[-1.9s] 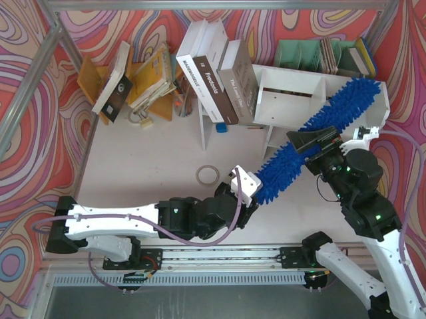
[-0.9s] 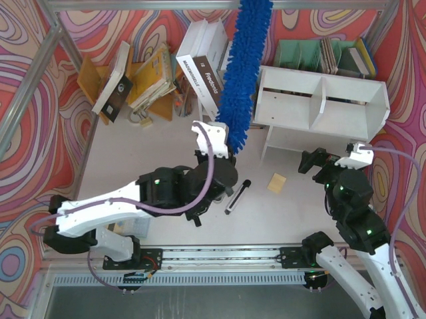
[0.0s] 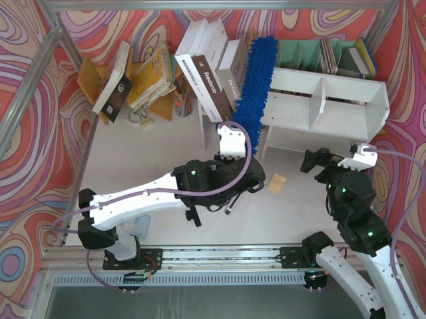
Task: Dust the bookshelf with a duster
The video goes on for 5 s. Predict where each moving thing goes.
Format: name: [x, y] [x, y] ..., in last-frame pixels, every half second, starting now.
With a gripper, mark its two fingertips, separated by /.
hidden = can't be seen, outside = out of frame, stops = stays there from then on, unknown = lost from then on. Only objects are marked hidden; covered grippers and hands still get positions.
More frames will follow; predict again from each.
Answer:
blue microfiber duster: [254, 101] [250, 98] [247, 94] [245, 91] [243, 88] [249, 98] [254, 107] [232, 83] [207, 76] [195, 76] [225, 83]
robot's left gripper: [236, 171]/[243, 172] [231, 164]/[240, 165] [232, 164]/[240, 165] [234, 168]/[242, 168] [227, 158]/[235, 159] [232, 167]/[239, 168] [233, 171]/[241, 173] [218, 155]/[226, 156] [204, 146]/[213, 147] [179, 144]/[187, 145] [194, 157]/[201, 161]

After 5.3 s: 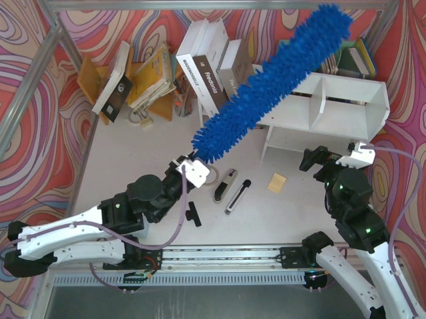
blue microfiber duster: [265, 90] [252, 98] [245, 93] [251, 109] [245, 86] [251, 100] [253, 97] [253, 92] [251, 103] [245, 87] [246, 88]
robot's left gripper: [196, 153]/[203, 158] [183, 134]/[187, 141] [180, 125]/[185, 131] [187, 137]/[191, 143] [177, 118]/[182, 124] [187, 132]/[191, 139] [187, 126]/[190, 132] [181, 119]/[185, 125] [188, 135]/[192, 141] [174, 114]/[178, 121] [168, 101]/[172, 108]

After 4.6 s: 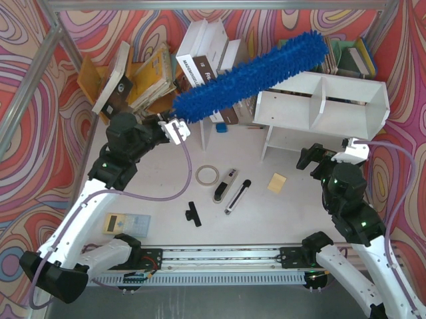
blue microfiber duster: [243, 82] [247, 90] [250, 99] [251, 99] [246, 84] [251, 104] [258, 109] [255, 93] [258, 97] [265, 109] [273, 91]
robot's left gripper: [171, 110]/[175, 117] [169, 99]/[172, 106] [178, 104]/[181, 111] [182, 107]/[184, 114] [171, 92]/[173, 99] [182, 108]/[184, 115] [192, 118]/[194, 125] [179, 95]/[182, 102] [193, 120]/[195, 127] [198, 122]/[199, 129] [199, 122]/[202, 129]

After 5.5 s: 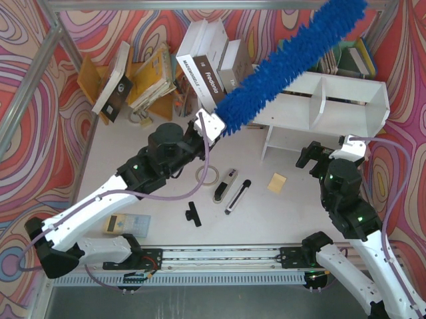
blue microfiber duster: [282, 70] [274, 64] [268, 64] [268, 73] [290, 90] [308, 90] [283, 79] [281, 86] [314, 102] [305, 97] [319, 107]
robot's left gripper: [215, 128]/[221, 134] [232, 129]/[239, 133] [242, 127]/[249, 129] [243, 139]/[250, 141] [257, 149]/[264, 152] [271, 162]/[278, 167] [243, 140]/[251, 143] [249, 148]/[256, 151] [268, 159]/[274, 164] [262, 160]/[269, 164] [258, 149]/[265, 153]
robot's right gripper: [305, 148]/[332, 156] [305, 148]/[332, 156] [306, 148]/[332, 156] [306, 148]/[333, 156] [307, 148]/[333, 156] [309, 148]/[335, 157] [309, 148]/[336, 157] [315, 149]/[341, 158] [333, 152]/[357, 163] [339, 152]/[362, 166] [338, 152]/[361, 166]

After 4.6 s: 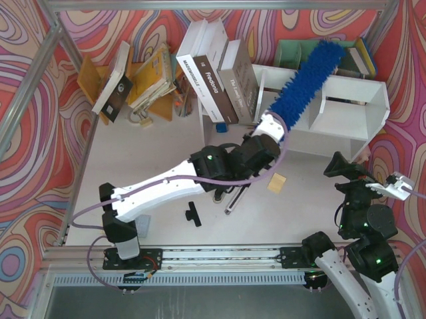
blue microfiber duster: [300, 94] [325, 111] [346, 124] [334, 110] [314, 99] [342, 120] [319, 104] [302, 93] [320, 107] [332, 118] [302, 119]
robot's left gripper: [253, 154]/[259, 158] [266, 155]/[272, 159] [286, 176]/[291, 182] [273, 159]/[279, 164] [265, 153]/[272, 157] [281, 165]/[287, 170] [274, 162]/[280, 167] [251, 150]/[258, 154] [275, 166]/[281, 171] [280, 173]/[285, 179] [249, 175]/[256, 180]

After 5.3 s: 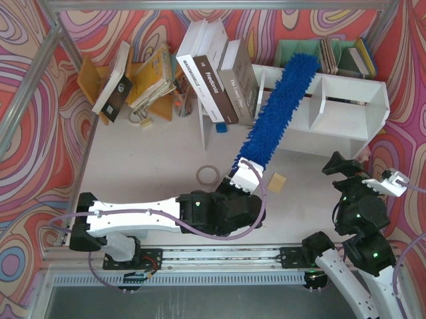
blue microfiber duster: [274, 118] [264, 133] [262, 140] [255, 136] [256, 147] [257, 152] [258, 151] [263, 152] [271, 153] [258, 147] [274, 149]
robot's left gripper: [236, 185]/[243, 189] [234, 197]/[241, 200] [234, 207]/[241, 210] [228, 204]/[235, 206] [229, 216]/[236, 219] [229, 210]/[236, 214] [228, 210]/[235, 213] [238, 214]/[245, 218] [237, 213]/[243, 217] [225, 209]/[232, 213] [242, 208]/[249, 212]

